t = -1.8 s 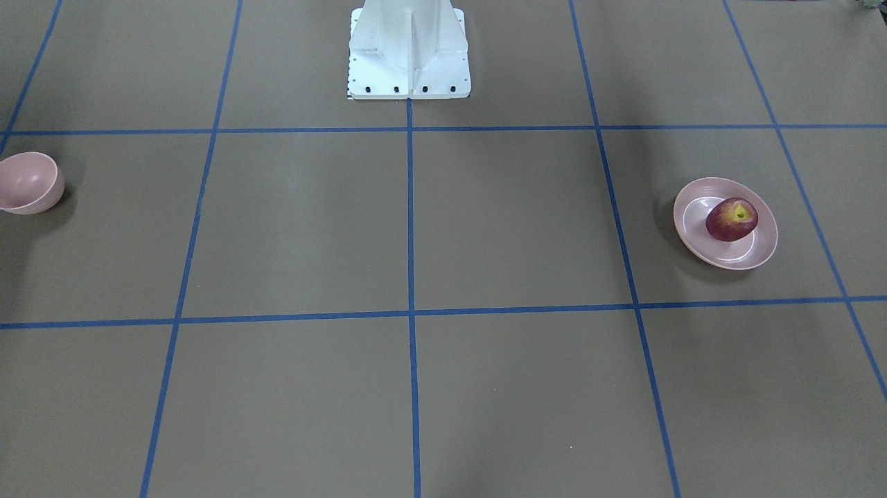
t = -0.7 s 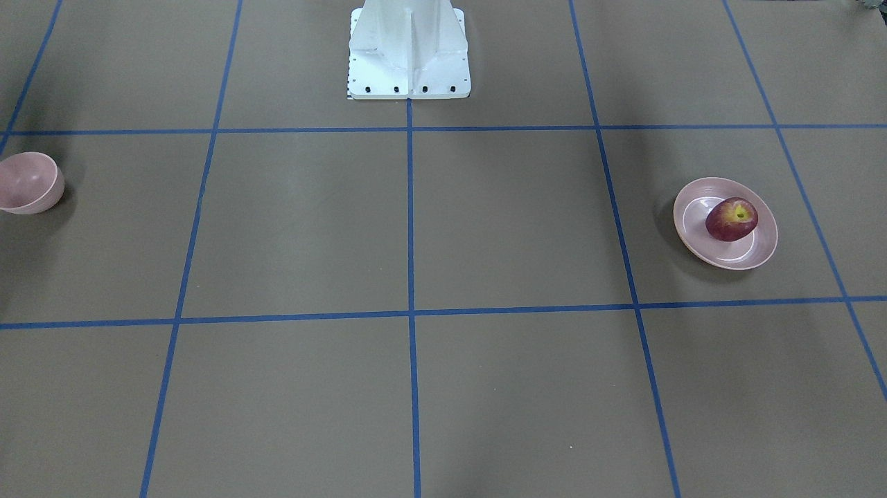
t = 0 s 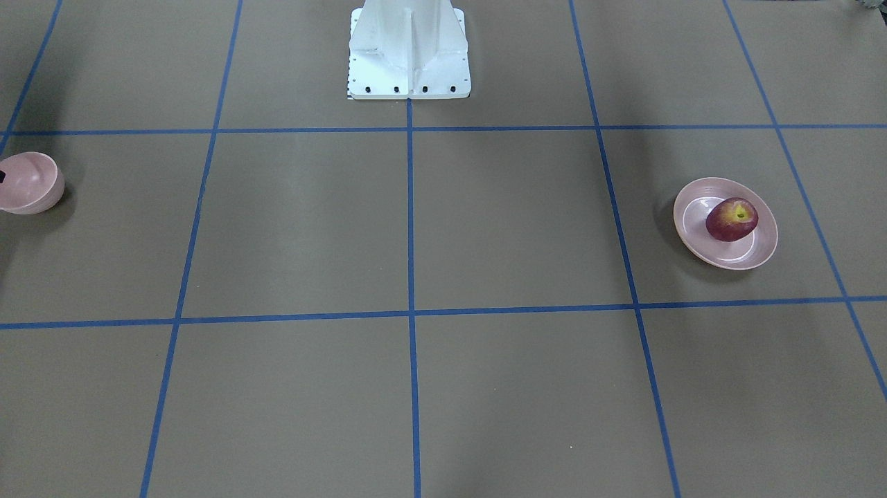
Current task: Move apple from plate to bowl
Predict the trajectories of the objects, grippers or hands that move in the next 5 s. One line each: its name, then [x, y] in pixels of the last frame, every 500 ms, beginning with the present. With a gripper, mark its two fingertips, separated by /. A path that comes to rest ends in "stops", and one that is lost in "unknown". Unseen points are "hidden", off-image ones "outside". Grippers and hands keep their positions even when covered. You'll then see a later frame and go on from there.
pink bowl: [29, 183] [34, 181] [56, 190] [113, 221] [171, 252] [279, 254] [377, 237] [389, 232] [402, 227] [410, 224] [410, 224]
robot's right gripper: [12, 188]/outside [27, 195]/[3, 198] [22, 193]/[20, 194] [24, 217]/[22, 217] [95, 263]/[93, 264] [270, 265]/[268, 265] [373, 227]/[371, 227] [387, 220]/[385, 220] [394, 222]/[382, 221] [396, 229]/[349, 227] [313, 269]/[258, 268]

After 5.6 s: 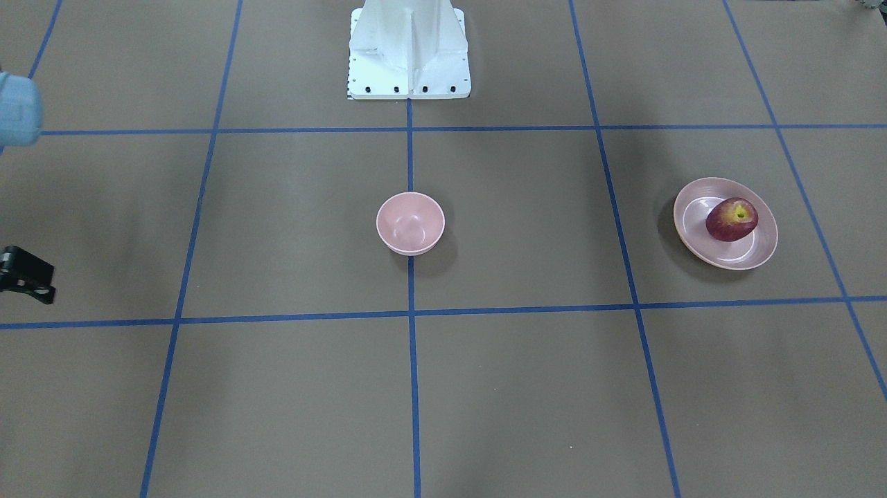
red apple: [732, 219] [732, 219] [732, 219] [732, 219] [731, 219] [729, 219] [719, 218] [684, 226] [623, 236] [530, 226] [436, 215]
robot's left gripper: outside outside/[852, 198] [817, 220]/[768, 210] [776, 223]/[729, 214] [757, 222]/[711, 213] [748, 222]/[704, 214] [738, 223]/[701, 215] [713, 229]/[674, 219] [641, 235]/[599, 229] [514, 211]/[472, 210] [429, 207]/[388, 210]
robot's right gripper: [63, 299]/outside outside outside stops

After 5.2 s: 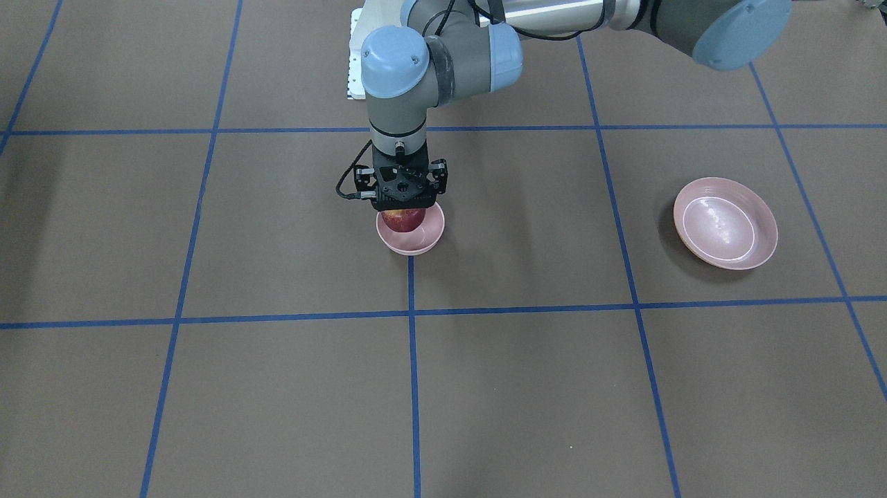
robot's left gripper: [424, 207]/[384, 209] [428, 212]/[388, 215] [429, 218]/[385, 220] [433, 216]/[384, 218] [518, 205]/[468, 201] [735, 204]/[675, 194] outside/[864, 199] outside outside outside outside

